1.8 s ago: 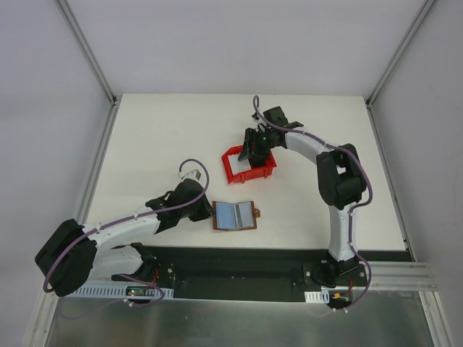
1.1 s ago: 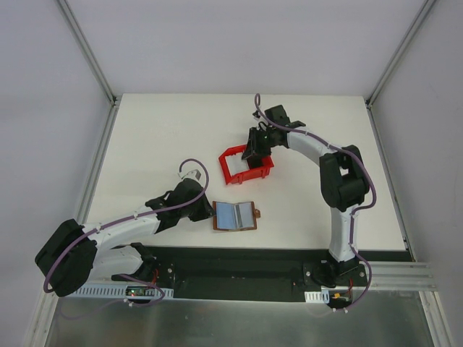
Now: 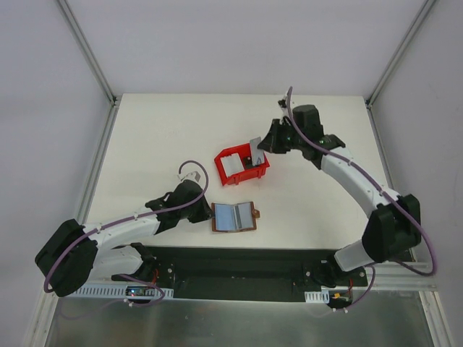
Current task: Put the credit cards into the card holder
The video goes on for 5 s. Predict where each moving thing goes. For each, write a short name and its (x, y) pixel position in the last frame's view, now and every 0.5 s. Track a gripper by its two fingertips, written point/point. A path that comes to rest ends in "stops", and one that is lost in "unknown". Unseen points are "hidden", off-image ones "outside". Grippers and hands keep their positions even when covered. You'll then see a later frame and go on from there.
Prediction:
silver credit card: (257, 151) (238, 213) (237, 218) (237, 218) (236, 219) stops
robot's right gripper: (258, 147)/(258, 147) (238, 205)/(238, 205) (238, 212)/(238, 212) (237, 213)/(237, 213) (233, 215)/(233, 215) (234, 214)/(239, 215) (225, 219)/(231, 218) (227, 219)/(235, 218) (235, 215)/(243, 213) (222, 217)/(233, 214) (218, 221)/(229, 218)

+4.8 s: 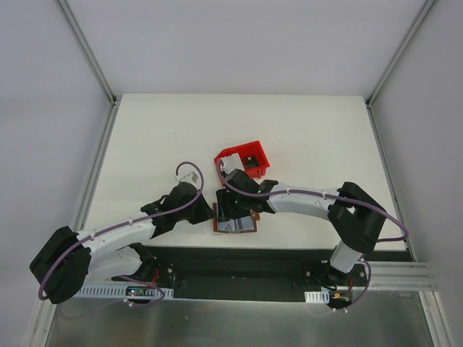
silver credit card: (231, 219) (234, 219) (238, 219) (243, 219) (245, 218) (245, 218) (245, 217) (244, 214) (244, 212) (245, 213) (247, 216)
robot's right gripper: (219, 220)/(230, 217) (219, 220)/(229, 217) (227, 217)/(234, 215) (233, 213)/(239, 211) (248, 217)/(254, 215) (255, 217)/(262, 214) (258, 224)/(266, 221) (258, 211)/(267, 210) (259, 204)/(267, 205) (264, 206)/(268, 206) (270, 210)/(272, 210)

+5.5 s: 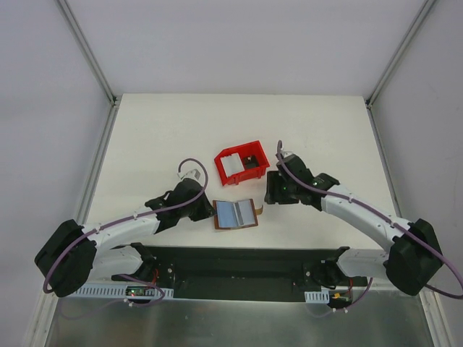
silver credit card: hidden hidden hidden hidden hidden hidden (237, 162) (238, 161) (239, 158) (245, 155) (244, 189)
robot's right gripper: (266, 199)/(279, 199) (253, 172)/(270, 171) (235, 158)/(249, 158) (233, 159)/(247, 159) (230, 163)/(242, 163) (231, 163)/(238, 163) (234, 163)/(238, 163) (236, 162)/(237, 162) (240, 159)/(240, 159) (249, 145)/(249, 145) (246, 193)/(246, 193)

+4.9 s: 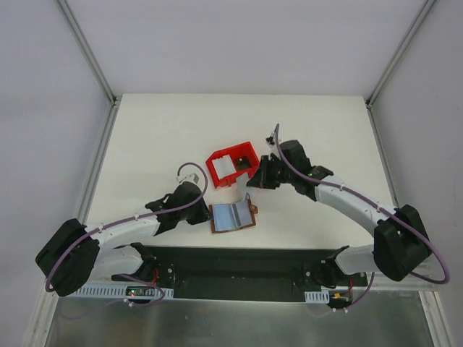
silver credit card: (245, 187) (241, 204) (238, 216) (236, 217) (236, 216) (235, 216) (234, 217) (233, 217) (232, 218) stops
robot's right gripper: (248, 183)/(248, 183) (240, 207)/(240, 207) (239, 213)/(239, 213) (238, 213)/(238, 213) (238, 211)/(238, 211) (236, 214)/(236, 214) (234, 212)/(240, 214) (228, 214)/(235, 214) (233, 215)/(241, 215) (226, 218)/(232, 217) (223, 216)/(230, 215)

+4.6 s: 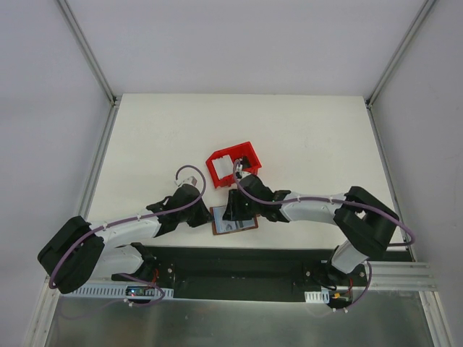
silver credit card: (229, 218) (229, 218) (229, 218) (229, 218) (229, 218) (229, 218) (229, 218) (234, 217) (239, 217) stops
robot's right gripper: (224, 218)/(230, 218) (225, 214)/(232, 214) (225, 219)/(232, 218) (224, 219)/(230, 218) (216, 215)/(227, 212) (219, 219)/(229, 216) (218, 219)/(228, 216) (225, 216)/(231, 214) (229, 212)/(233, 211) (238, 209)/(241, 208) (242, 211)/(247, 210)

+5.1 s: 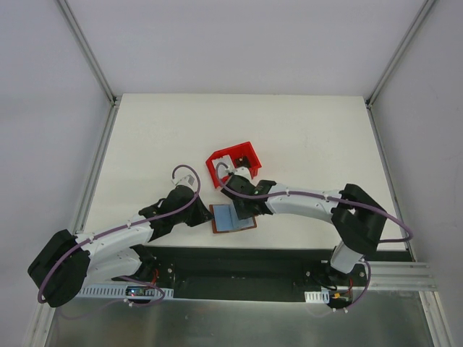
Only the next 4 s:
robot's right gripper: (242, 214)/(248, 211) (230, 214)/(245, 208) (226, 218)/(246, 208) (216, 215)/(236, 206) (232, 183)/(252, 179) (223, 163)/(241, 160) (220, 168)/(236, 167) (222, 167)/(232, 167) (225, 164)/(230, 164)

